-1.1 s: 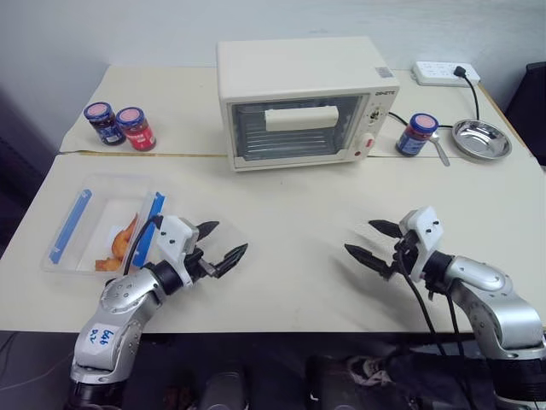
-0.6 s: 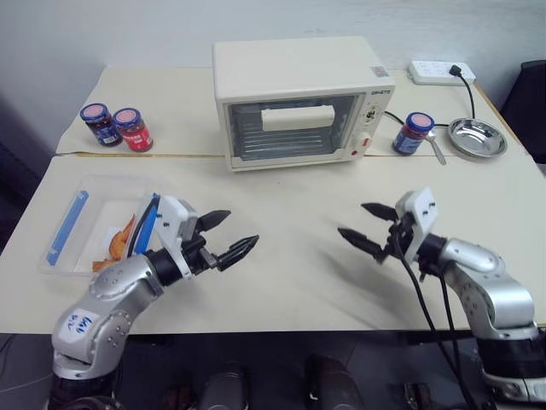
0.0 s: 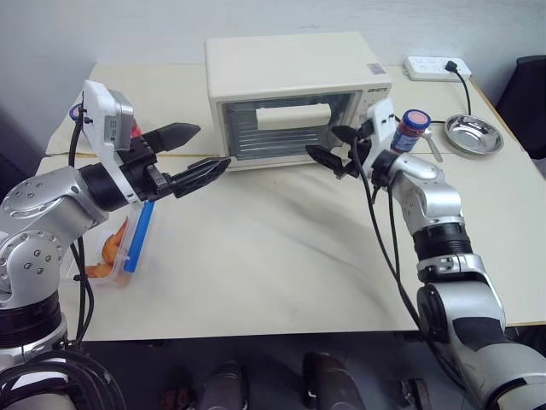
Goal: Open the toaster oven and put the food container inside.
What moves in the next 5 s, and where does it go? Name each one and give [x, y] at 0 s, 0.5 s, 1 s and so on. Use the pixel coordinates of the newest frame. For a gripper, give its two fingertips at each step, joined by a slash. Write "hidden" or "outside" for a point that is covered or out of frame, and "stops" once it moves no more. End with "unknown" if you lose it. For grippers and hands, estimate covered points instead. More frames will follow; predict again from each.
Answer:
glass toaster oven door: [286, 129] [285, 139] [288, 154] [294, 175] [298, 190] [299, 192] stops
clear food container with blue clips: [94, 231] [91, 231] [91, 231] [97, 228] [102, 224] [105, 224] [107, 224] [108, 224] [108, 219] [131, 205] [204, 186]
left gripper: [200, 128]/[231, 160] [195, 121]/[226, 151] [229, 116]/[238, 129] [251, 169]/[254, 173] [255, 191]/[257, 195] [205, 203]/[208, 206] [125, 224]/[129, 227] [65, 241]/[69, 245] [77, 248]/[79, 256] [94, 241]/[96, 245] [159, 198]/[161, 203]
right gripper: [331, 129]/[305, 148] [319, 137]/[297, 161] [321, 157]/[298, 182] [354, 184]/[330, 210] [368, 187]/[346, 217] [353, 180]/[335, 213] [336, 184]/[323, 217] [324, 188]/[314, 221] [334, 190]/[320, 223] [351, 193]/[335, 223] [371, 194]/[353, 226]

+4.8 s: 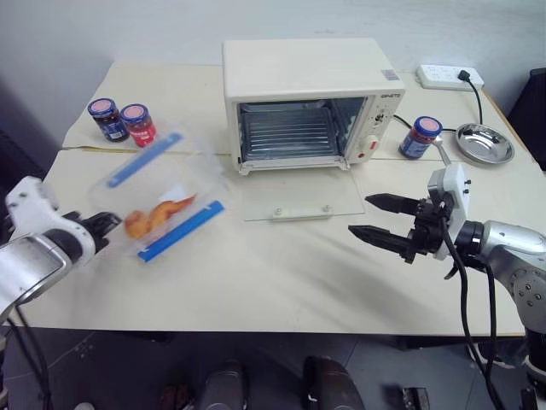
glass toaster oven door: [302, 194] [305, 191] [307, 191] [306, 191] [305, 190] [303, 190] [302, 189] [294, 189] [297, 190] [296, 175] [294, 149]
clear food container with blue clips: [160, 193] [270, 174] [312, 161] [309, 163] [305, 165] [302, 163] [298, 142] [285, 128] stops
left gripper: [118, 216]/[120, 220] [220, 172]/[222, 176] [270, 158]/[271, 162] [265, 168]/[267, 171] [261, 177]/[262, 181] [273, 188]/[274, 191] [281, 174]/[282, 177] [263, 157]/[265, 161] [212, 139]/[224, 160] [191, 135]/[208, 165] [181, 137]/[198, 169]
right gripper: [364, 198]/[348, 227] [381, 189]/[361, 225] [386, 184]/[367, 225] [376, 192]/[361, 224] [365, 201]/[356, 223] [341, 198]/[337, 207] [321, 170]/[316, 177] [326, 167]/[320, 174] [352, 214]/[350, 218] [366, 210]/[362, 218] [385, 186]/[377, 201]

